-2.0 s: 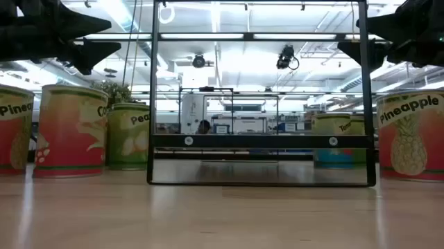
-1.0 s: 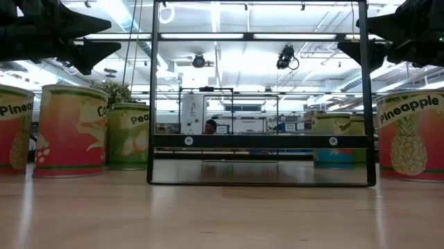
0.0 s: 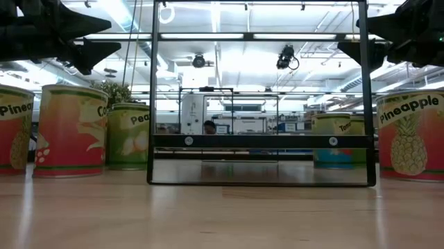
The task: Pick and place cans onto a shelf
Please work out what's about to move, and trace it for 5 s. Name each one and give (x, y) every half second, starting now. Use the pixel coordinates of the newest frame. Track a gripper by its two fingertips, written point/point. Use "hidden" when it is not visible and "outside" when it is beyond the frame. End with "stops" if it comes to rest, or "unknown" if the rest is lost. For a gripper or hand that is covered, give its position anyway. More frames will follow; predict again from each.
green can with yellow top: (357, 141) (357, 141) (357, 141) (357, 141) (357, 141) (357, 141) (357, 141) (357, 141) (357, 141) hidden (327, 141)
robot's left gripper: (120, 46)/(110, 25) (120, 45)/(110, 25) (114, 23)/(105, 5) (110, 13)/(104, 0) stops
robot's right gripper: (354, 25)/(338, 46) (355, 25)/(338, 46) (354, 18)/(339, 40) (342, 41)/(352, 58) (341, 40)/(351, 56) (323, 58)/(329, 68) (331, 88)/(336, 91) (372, 113)/(368, 113) (357, 133)/(354, 131) (344, 136)/(342, 133) (337, 128)/(336, 125)

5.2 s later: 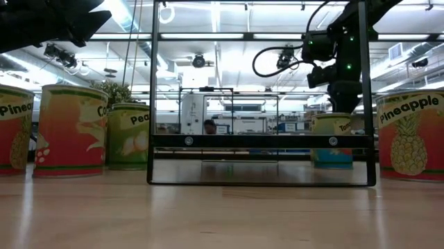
green can with yellow top: (327, 141) (327, 141) (317, 128) (301, 111) (271, 101) (263, 120) (263, 122) stops
robot's left gripper: (110, 13)/outside (111, 14)/outside (111, 14)/outside (111, 14)/outside (110, 13)/outside (111, 14)/outside (111, 15)/outside (111, 15)/outside (124, 48)/(127, 37) (134, 63)/(139, 56) (122, 85)/(127, 75)
robot's right gripper: (338, 128)/(335, 126) (332, 127)/(325, 126) (326, 142)/(320, 140) (294, 98)/(304, 103) (261, 91)/(269, 99) (263, 117)/(263, 119) (264, 105)/(264, 105) (267, 107)/(267, 100) (235, 71)/(235, 78) (246, 77)/(246, 80) (256, 77)/(258, 78)

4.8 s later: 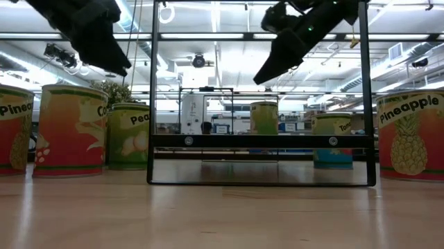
purple and yellow can: hidden hidden hidden hidden (101, 138) (103, 116) (148, 78) (205, 103) (221, 113) (228, 116) (226, 119)
green pears can: (131, 137) (131, 137) (131, 137) (132, 137) (132, 137) (132, 137) (143, 137) stops
robot's left gripper: (126, 75)/(130, 67) (89, 96)/(93, 85) (37, 105)/(34, 97) (73, 125)/(77, 119) (82, 133)/(90, 132) (94, 117)/(100, 114) (138, 69)/(145, 63) (207, 97)/(212, 95) (222, 114)/(224, 111) (223, 111)/(225, 109) (222, 109)/(225, 111)
robot's right gripper: (255, 80)/(257, 82) (256, 81)/(257, 81) (255, 79)/(256, 80) (254, 76)/(254, 78) (253, 75)/(254, 78) (254, 76)/(254, 79) (269, 71)/(269, 73) (277, 74)/(278, 76) (278, 72)/(279, 75) stops

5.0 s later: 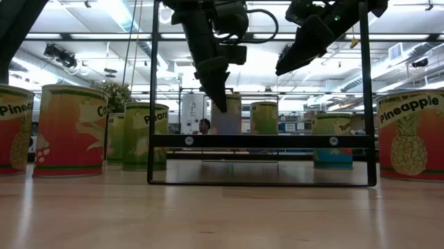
blue tomato can: (332, 141) (332, 141) (332, 141) (332, 141) (332, 141) (334, 141) (325, 131) (317, 122) (301, 106) (274, 111) (265, 117)
robot's left gripper: (222, 109)/(225, 111) (217, 102)/(218, 112) (217, 96)/(216, 110) (209, 83)/(207, 92) (193, 64)/(191, 61) (193, 62)/(188, 64) (167, 67)/(164, 67) (197, 60)/(197, 62) (176, 42)/(175, 33) (172, 41)/(173, 26) (172, 41)/(173, 26)
robot's right gripper: (277, 69)/(277, 73) (277, 69)/(277, 73) (276, 69)/(277, 73) (278, 71)/(277, 75) (292, 93)/(291, 92) (306, 121)/(312, 116) (322, 129)/(331, 128) (342, 138)/(346, 138) (308, 100)/(311, 104) (282, 107)/(281, 110) (275, 104)/(276, 107)

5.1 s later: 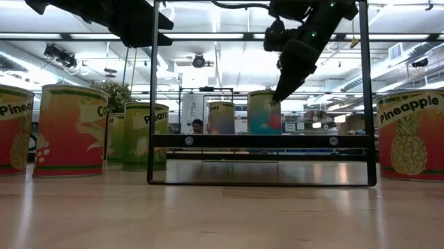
green can with pink picture: (123, 139) (123, 139) (123, 139) (123, 139) (123, 139) (123, 139) (123, 139) (135, 130) (156, 116) (176, 102) (191, 104)
robot's left gripper: (172, 42)/(173, 26) (172, 42)/(173, 26) (172, 41)/(173, 25) (171, 43)/(174, 28) (138, 80)/(144, 69) (90, 111)/(94, 104) (102, 134)/(103, 133) (125, 135)/(121, 135) (138, 123)/(137, 122) (171, 97)/(173, 92) (207, 102)/(210, 98)
robot's right gripper: (275, 100)/(277, 102) (271, 88)/(272, 86) (264, 99)/(265, 83) (272, 98)/(272, 82) (288, 73)/(289, 61) (288, 73)/(288, 63) (279, 67)/(280, 58) (278, 67)/(279, 58) (277, 66)/(278, 58) (289, 71)/(289, 62) (308, 73)/(308, 66)

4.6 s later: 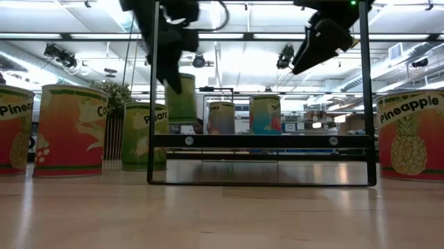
green can with pink picture: (180, 99) (194, 105) (208, 111) (221, 117) (223, 118) stops
red corn can: (71, 131) (71, 131) (71, 131) (71, 131) (71, 131) (71, 131) (71, 131) (72, 131) (57, 130) (46, 130) (46, 130)
robot's left gripper: (179, 98)/(181, 93) (211, 107)/(214, 103) (217, 111)/(219, 108) (221, 98)/(220, 107) (222, 98)/(224, 106) (226, 87)/(230, 91) (197, 71)/(197, 65) (131, 98)/(117, 90) (126, 106)/(111, 96) (117, 77)/(102, 50) (122, 113)/(118, 104)
robot's right gripper: (294, 73)/(294, 64) (308, 72)/(309, 66) (307, 71)/(308, 66) (305, 69)/(306, 64) (305, 69)/(305, 65) (305, 68)/(305, 65) (305, 68)/(305, 65) (305, 67)/(305, 64) (303, 64)/(303, 62) stops

